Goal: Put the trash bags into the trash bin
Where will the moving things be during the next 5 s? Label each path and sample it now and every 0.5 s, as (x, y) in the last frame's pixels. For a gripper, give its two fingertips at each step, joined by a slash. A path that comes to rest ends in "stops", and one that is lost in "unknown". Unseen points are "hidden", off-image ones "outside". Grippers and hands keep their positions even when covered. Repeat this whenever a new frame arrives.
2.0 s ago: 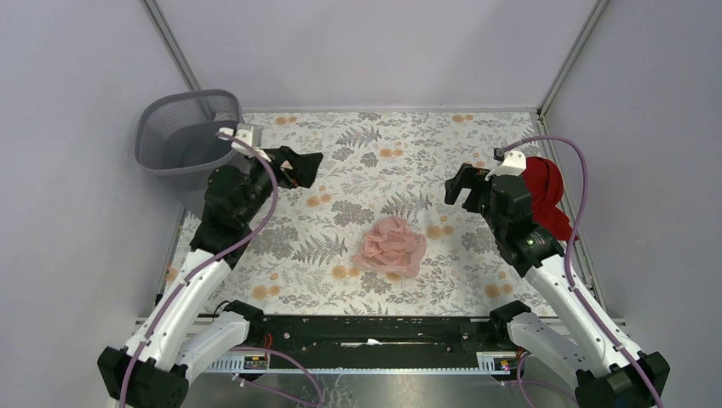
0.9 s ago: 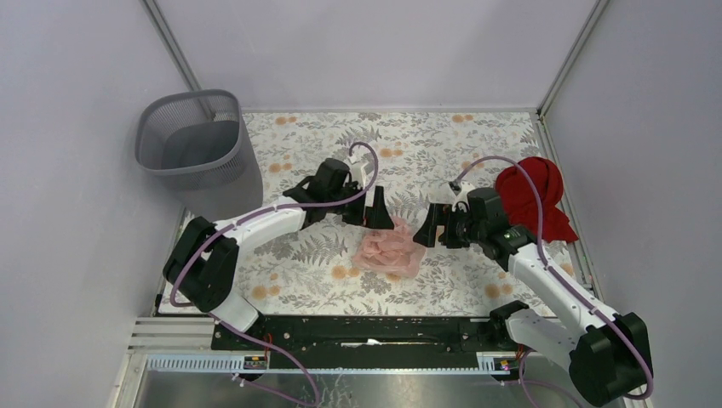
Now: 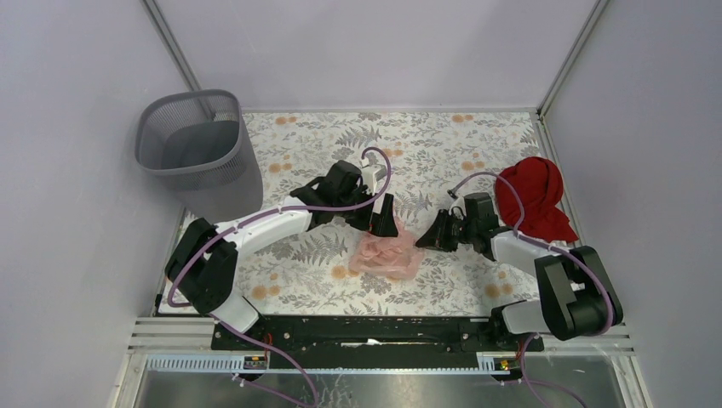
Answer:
pink plastic trash bag: (387, 249) (393, 246) (394, 249) (392, 224) (389, 193) (387, 162) (384, 135) (383, 138) (386, 204) (377, 207) (369, 211)
robot's left gripper: (374, 225)/(397, 233) (348, 244)/(368, 248) (370, 238)/(380, 237) (369, 162)/(369, 162) (328, 186)/(328, 186) (298, 136)/(298, 136) (305, 221)/(305, 221) (291, 172)/(291, 172) (309, 135)/(309, 135) (318, 245)/(318, 245) (307, 189)/(307, 189)
robot's right gripper: (417, 243)/(418, 244) (422, 235)/(422, 235) (422, 240)/(422, 240) (437, 203)/(437, 203) (433, 181)/(433, 181) (458, 130)/(458, 130) (436, 223)/(436, 223) (463, 177)/(463, 177) (454, 140)/(454, 140) (433, 237)/(433, 237) (436, 197)/(436, 197)

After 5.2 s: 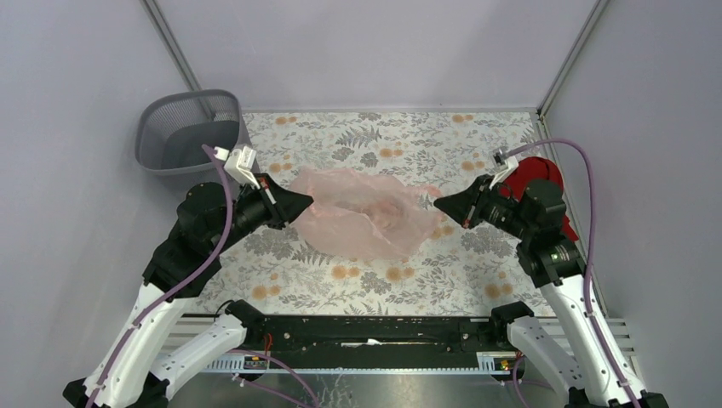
pink plastic trash bag: (364, 213) (367, 221) (372, 234) (372, 232) (374, 230) (394, 227) (434, 235) (450, 241) (448, 238) (449, 213) (525, 176)
gray mesh trash bin: (200, 156) (200, 156) (200, 156) (200, 156) (200, 156) (200, 156) (200, 156) (207, 155) (233, 155) (317, 162) (340, 176)
robot's left gripper: (314, 197)/(314, 197) (361, 199)/(361, 199) (351, 203)/(351, 203) (355, 204)/(355, 204) (351, 201)/(355, 201) (229, 135)/(274, 125) (229, 125)/(265, 122) (238, 129)/(248, 128) (275, 134)/(276, 134) (360, 163)/(361, 163) (388, 189)/(389, 190)
robot's right gripper: (434, 200)/(434, 200) (361, 219)/(361, 219) (364, 217)/(364, 216) (356, 226)/(364, 213) (352, 224)/(352, 224) (404, 212)/(404, 212) (430, 217)/(430, 217) (421, 216)/(421, 216) (413, 210)/(413, 210) (459, 183)/(459, 183) (567, 152)/(567, 152)

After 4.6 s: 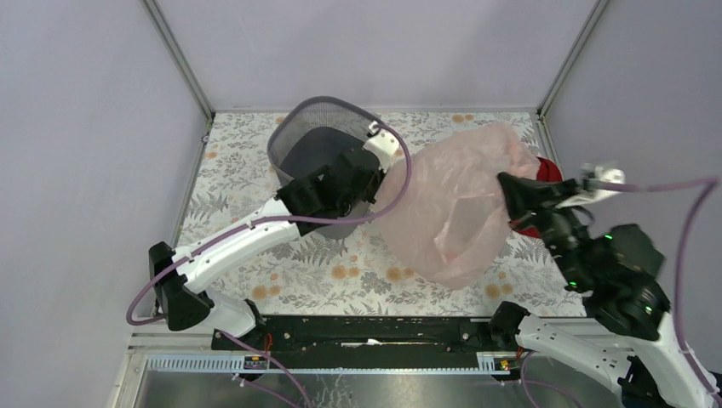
pink plastic trash bag: (455, 204) (537, 171) (560, 122) (418, 73) (320, 73) (337, 112) (348, 130) (359, 149) (362, 168) (361, 188) (360, 189)
gray mesh trash bin: (325, 165) (343, 177) (357, 187) stops
robot's left gripper: (373, 174)/(374, 175) (391, 194)/(392, 195) (382, 189)/(403, 211) (268, 141)/(308, 158) (265, 146)/(306, 153) (265, 146)/(304, 151) (250, 147)/(289, 151) (301, 76)/(342, 81) (346, 67)/(381, 73) (344, 140)/(373, 147) (305, 108)/(342, 113)
robot's right gripper: (497, 170)/(497, 170) (577, 134)/(577, 134) (465, 44)/(465, 44) (332, 6)/(332, 6) (429, 36)/(429, 36) (429, 110)/(429, 110) (441, 116)/(441, 116) (397, 151)/(397, 151) (387, 179)/(387, 179) (386, 191)/(386, 191) (397, 184)/(397, 184)

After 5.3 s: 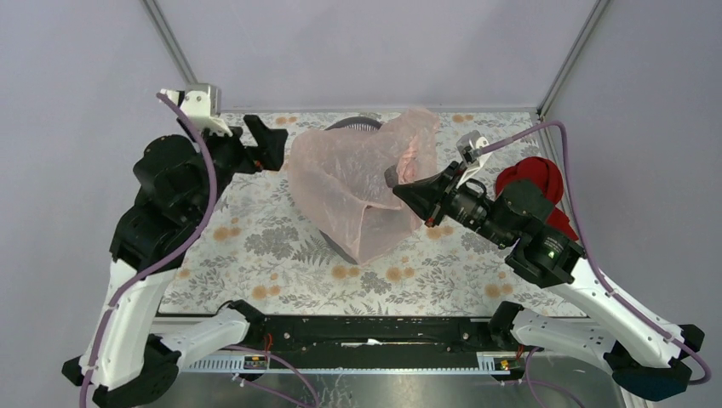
pink plastic trash bag: (360, 184) (357, 178) (354, 170) (350, 166) (347, 170) (342, 170) (343, 168) (346, 165) (347, 159) stops
gray mesh trash bin: (357, 187) (355, 187) (354, 188) (353, 188) (350, 185) (342, 179) stops
robot's left gripper: (247, 128)/(288, 129) (324, 155)/(339, 157) (304, 147)/(334, 149) (255, 160)/(292, 163) (259, 191)/(294, 194) (268, 194)/(300, 198) (269, 186)/(300, 190) (302, 145)/(331, 148) (331, 128)/(354, 128) (345, 131)/(355, 130) (339, 125)/(339, 125)
robot's right gripper: (394, 186)/(394, 186) (396, 182)/(396, 182) (368, 141)/(368, 141) (316, 154)/(316, 154) (333, 175)/(333, 175) (341, 186)/(341, 186) (338, 141)/(338, 141) (341, 155)/(341, 155) (346, 152)/(346, 152) (344, 154)/(344, 154) (353, 163)/(361, 158)

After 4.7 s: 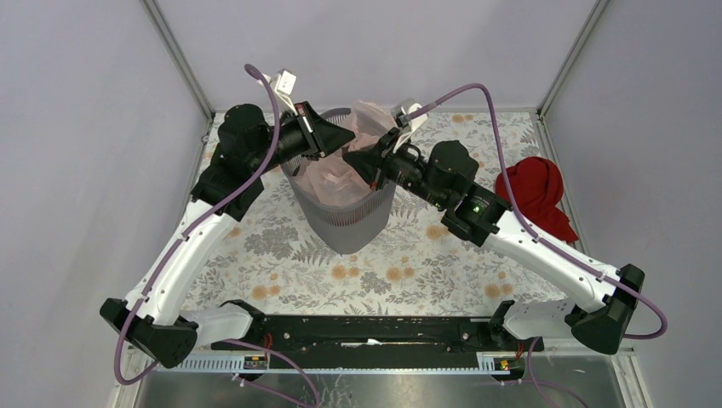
robot's left gripper: (352, 132)/(353, 132) (319, 125)/(319, 125) (262, 125)/(262, 125) (224, 130)/(267, 122) (286, 140)/(312, 123) (298, 133)/(311, 121) (276, 122)/(276, 122) (248, 150)/(248, 150) (253, 168)/(253, 168) (251, 177)/(273, 164) (262, 170)/(275, 158)
robot's right gripper: (344, 154)/(344, 154) (370, 157)/(375, 154) (394, 156)/(394, 156) (397, 165)/(397, 165) (396, 166)/(396, 166) (396, 165)/(396, 165) (405, 172)/(405, 172) (423, 174)/(423, 174) (415, 166)/(424, 164) (396, 171)/(420, 177) (406, 169)/(420, 181)

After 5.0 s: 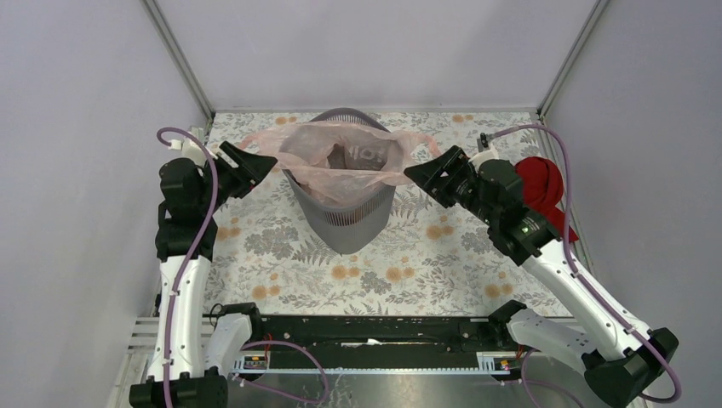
pink plastic trash bag: (340, 158) (340, 161) (340, 162) (339, 161) (339, 161) (339, 160) (332, 166) (325, 170) (326, 174) (328, 171) (332, 169)
robot's left gripper: (263, 168)/(274, 158) (266, 174)/(266, 174) (256, 195)/(260, 193) (262, 177)/(278, 162) (264, 169)/(269, 163) (268, 167)/(268, 167) (263, 173)/(263, 173) (257, 185)/(257, 185) (252, 193)/(252, 193) (259, 182)/(259, 182) (225, 190)/(256, 179)
robot's right gripper: (406, 169)/(418, 180) (411, 193)/(412, 194) (401, 212)/(405, 213) (394, 202)/(406, 207) (398, 188)/(410, 200) (392, 178)/(398, 187) (384, 203)/(384, 203) (382, 222)/(382, 222) (385, 225)/(385, 225) (386, 210)/(396, 210) (400, 201)/(425, 181)

